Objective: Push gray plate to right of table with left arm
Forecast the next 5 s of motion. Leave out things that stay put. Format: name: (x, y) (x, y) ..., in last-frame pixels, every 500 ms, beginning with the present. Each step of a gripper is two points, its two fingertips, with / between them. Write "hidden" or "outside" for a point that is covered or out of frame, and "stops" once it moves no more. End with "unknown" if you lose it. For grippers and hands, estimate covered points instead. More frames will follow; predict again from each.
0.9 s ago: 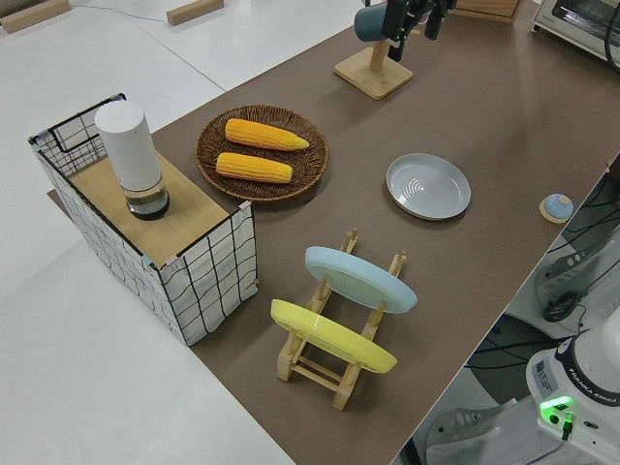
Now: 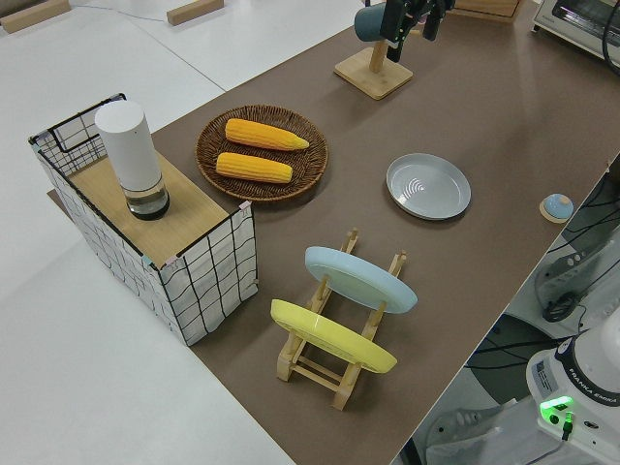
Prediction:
gray plate: (428, 186) (428, 186) (428, 186) (428, 186) (428, 186) (428, 186) (428, 187) (428, 187) (427, 188) (446, 166) (464, 143)
black robot gripper: (392, 61)/(428, 40) (395, 88)/(429, 66) (397, 116)/(430, 93) (397, 147)/(428, 124) (396, 182)/(425, 157) (395, 216)/(422, 191) (396, 220)/(418, 200) (399, 216)/(413, 203) (402, 212)/(408, 205) (425, 190)/(431, 184) (449, 169)/(453, 163)

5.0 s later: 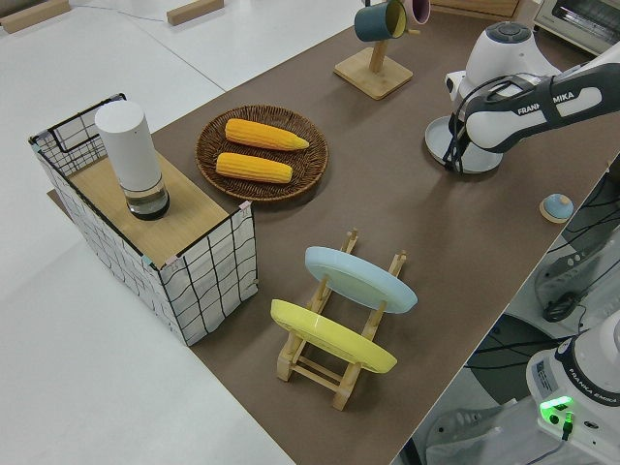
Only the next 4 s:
gray plate: (464, 143) (486, 120) (501, 106) (516, 93) (522, 91) stops
black robot gripper: (449, 169)/(453, 163) (476, 143)/(480, 137) (494, 128)/(497, 123) (510, 115)/(514, 110) (513, 118)/(523, 106) (504, 111)/(518, 92) (479, 99)/(498, 77) (445, 85)/(470, 64) (411, 71)/(441, 51)

